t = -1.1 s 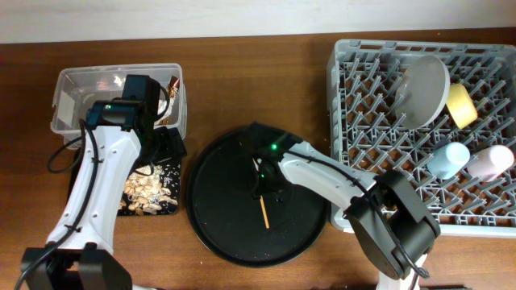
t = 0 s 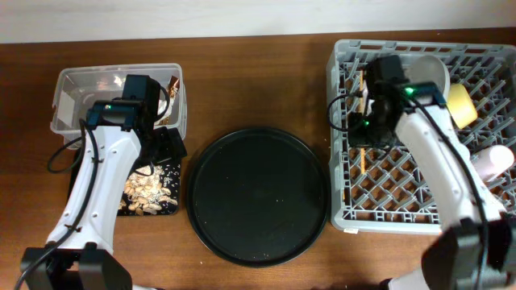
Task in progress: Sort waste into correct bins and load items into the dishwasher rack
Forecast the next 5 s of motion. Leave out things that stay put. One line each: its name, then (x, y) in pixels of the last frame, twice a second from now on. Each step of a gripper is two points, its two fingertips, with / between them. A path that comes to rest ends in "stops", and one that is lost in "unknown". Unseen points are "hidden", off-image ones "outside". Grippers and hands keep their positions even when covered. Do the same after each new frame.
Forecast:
wooden chopstick: (362, 122) (355, 130) (348, 139) (343, 145) stops
robot's left gripper: (135, 171)/(176, 156) (135, 170)/(176, 155) (147, 203)/(185, 193) (128, 202)/(172, 191) (128, 202)/(172, 191) (128, 203)/(172, 191) (128, 203)/(172, 191) (128, 203)/(172, 191) (132, 200)/(174, 190) (138, 186)/(180, 184) (138, 186)/(180, 184)
robot's right gripper: (361, 140)/(362, 140) (359, 140)/(386, 143) (355, 168)/(393, 170) (375, 189)/(419, 192) (386, 189)/(434, 193) (384, 164)/(429, 166) (372, 174)/(414, 176) stops

